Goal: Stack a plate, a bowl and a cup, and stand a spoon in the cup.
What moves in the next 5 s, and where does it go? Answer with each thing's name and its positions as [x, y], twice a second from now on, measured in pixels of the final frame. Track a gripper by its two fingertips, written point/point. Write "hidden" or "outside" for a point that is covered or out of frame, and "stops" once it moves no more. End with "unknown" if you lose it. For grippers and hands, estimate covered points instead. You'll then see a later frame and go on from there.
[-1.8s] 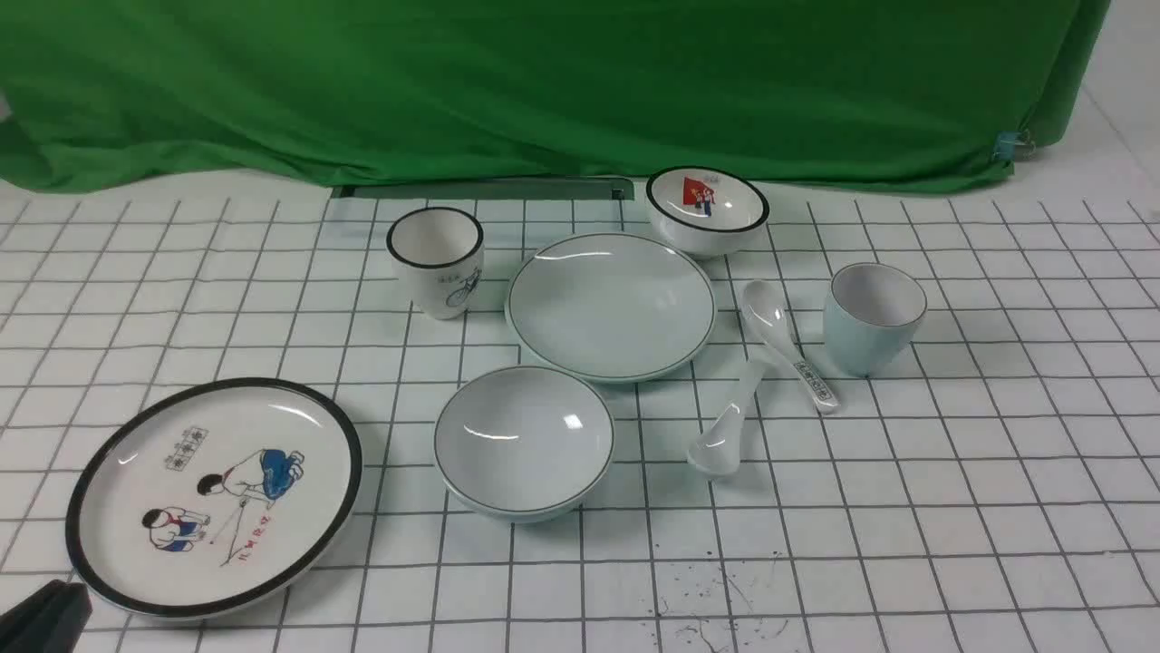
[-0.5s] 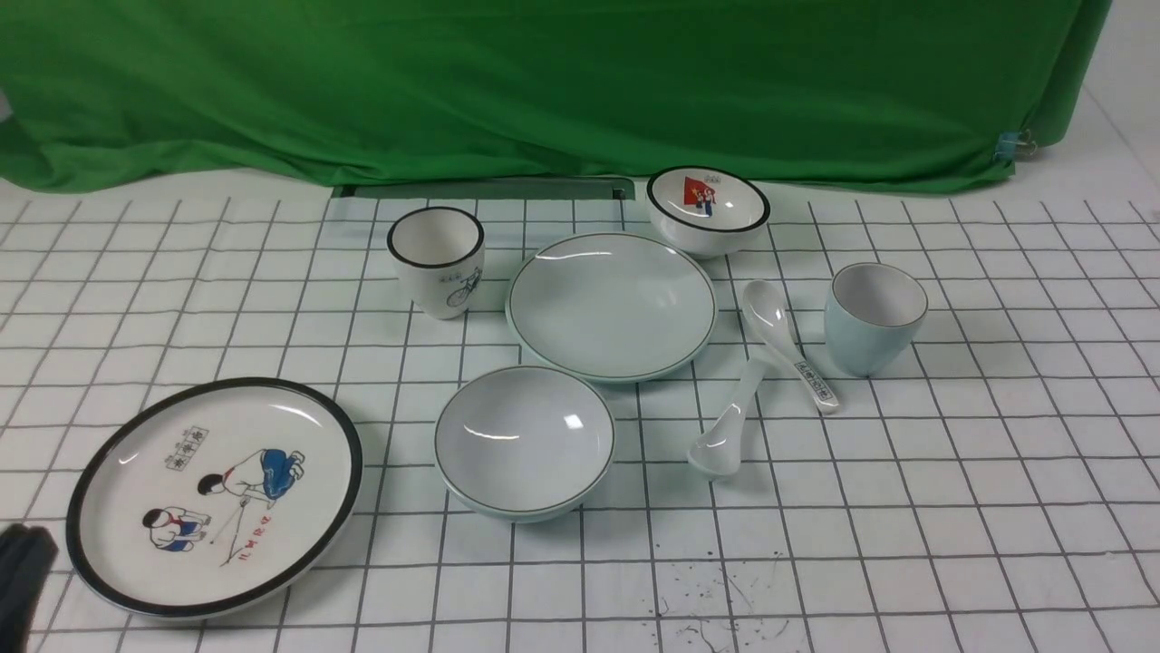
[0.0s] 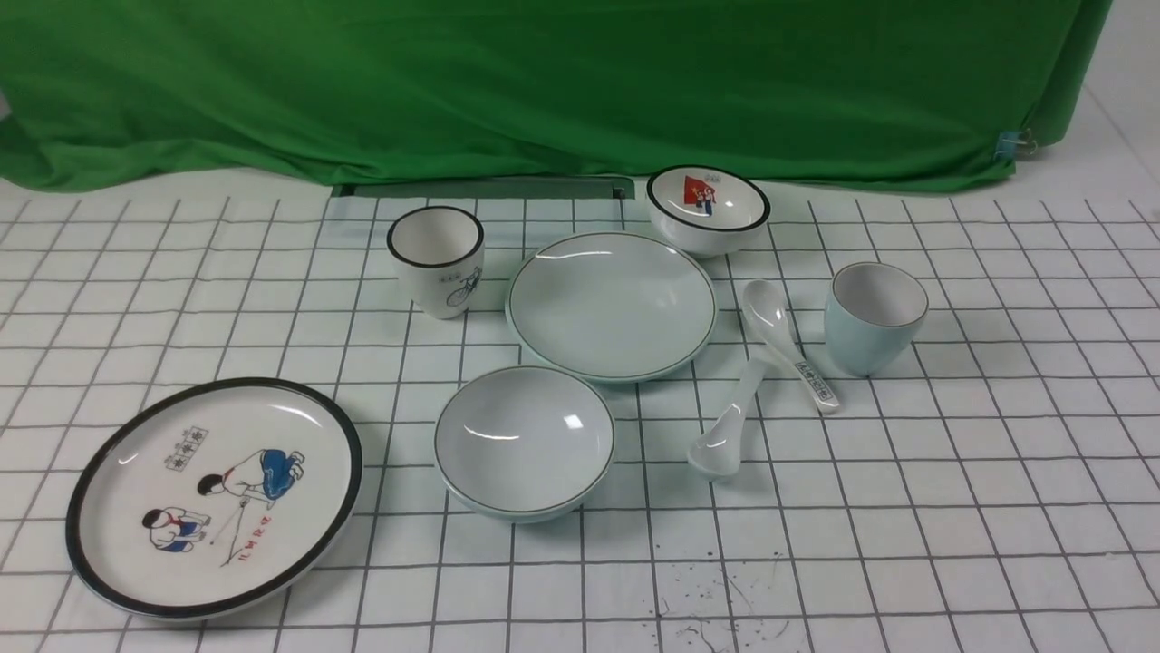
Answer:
pale blue bowl: [524, 443] [524, 443] [524, 443] [524, 443] [564, 365] [604, 306] [612, 275] [601, 271] [595, 273] stops
pale blue cup: [874, 317] [874, 317] [874, 317] [874, 317] [874, 317] [874, 317] [874, 317] [874, 317] [866, 292] [853, 249] [798, 216]
robot's left gripper: outside outside [362, 353]/[370, 355] [435, 393]/[493, 419] [500, 332]/[503, 333] [570, 252]/[572, 253] [554, 235]/[561, 239] [507, 143]/[569, 173] [475, 63]/[476, 64] [318, 304]/[318, 304] [322, 366]/[322, 366]
robot's right gripper: outside outside [1016, 563]/[1017, 563] [945, 566]/[946, 566] [941, 555]/[942, 555] [938, 545]/[939, 545] [938, 546]/[940, 545] [951, 551]/[957, 547] [905, 276]/[953, 265] [891, 297]/[912, 290] [821, 129]/[830, 126]

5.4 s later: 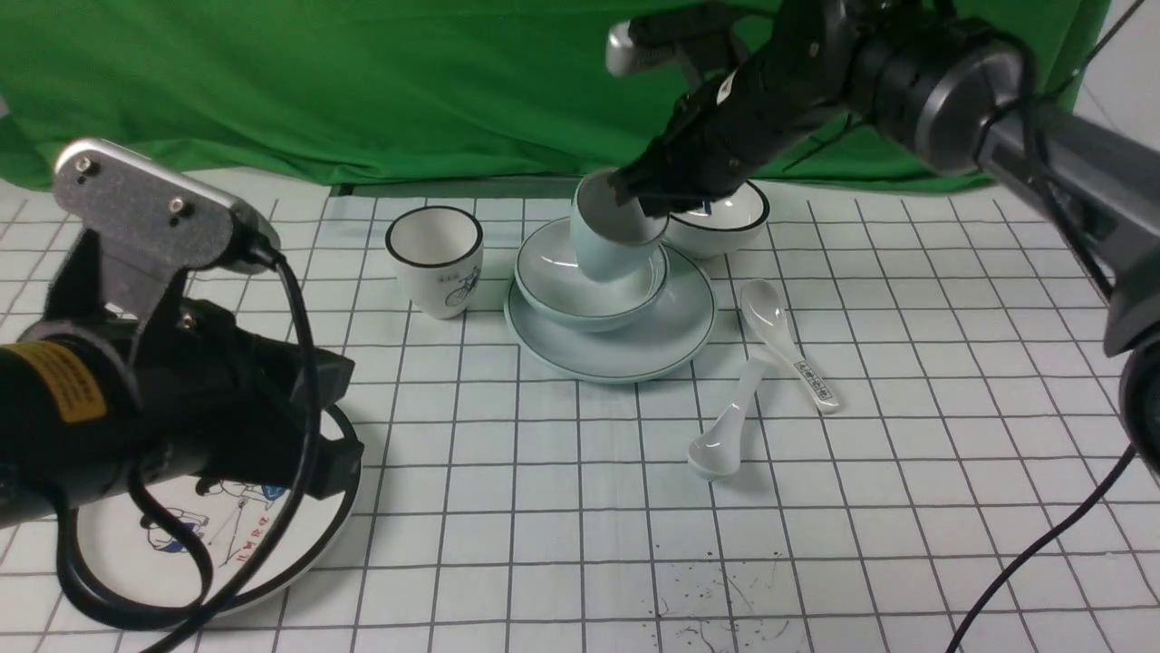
pale blue cup: [616, 225] [613, 254] [598, 254] stops
plain pale ceramic spoon: [727, 424] [727, 424] [727, 424] [722, 422] [725, 422] [711, 313] [639, 174] [585, 149] [585, 185] [594, 198] [594, 198]
robot's left gripper: [333, 372]/[333, 372] [336, 373]/[336, 373] [313, 377]/[314, 377] [291, 362]/[292, 362] [292, 353]/[293, 354] [292, 350]/[293, 351] [290, 328]/[291, 328] [307, 339]/[308, 339] [307, 339]/[308, 339] [164, 249]/[165, 250] [97, 324]/[98, 324]
robot's right gripper: [648, 200]/[656, 197] [640, 228]/[657, 224] [714, 146]/[763, 134] [747, 379]/[822, 379] [722, 398]/[756, 398] [738, 402]/[748, 398] [615, 76]/[625, 72] [591, 147]/[600, 141] [580, 175]/[613, 149] [819, 39]/[820, 38] [1060, 425]/[1061, 424]

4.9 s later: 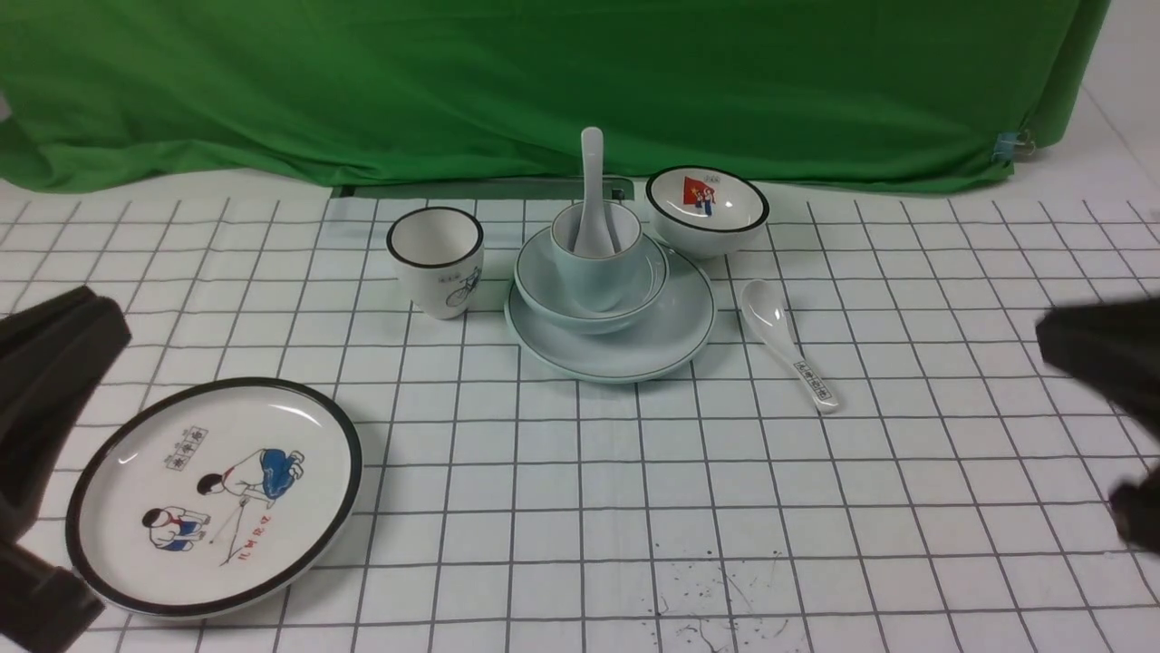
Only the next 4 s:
robot's left gripper: [103, 316]/[104, 317] [114, 349]/[115, 349] [114, 350]/[115, 350] [115, 350]/[116, 351] [115, 350]/[116, 351] [72, 398]/[73, 398] [52, 594]/[53, 595] stops
robot's right gripper: [1054, 333]/[1055, 332] [1034, 583]/[1037, 581] [1077, 606]/[1086, 600] outside outside outside outside outside outside

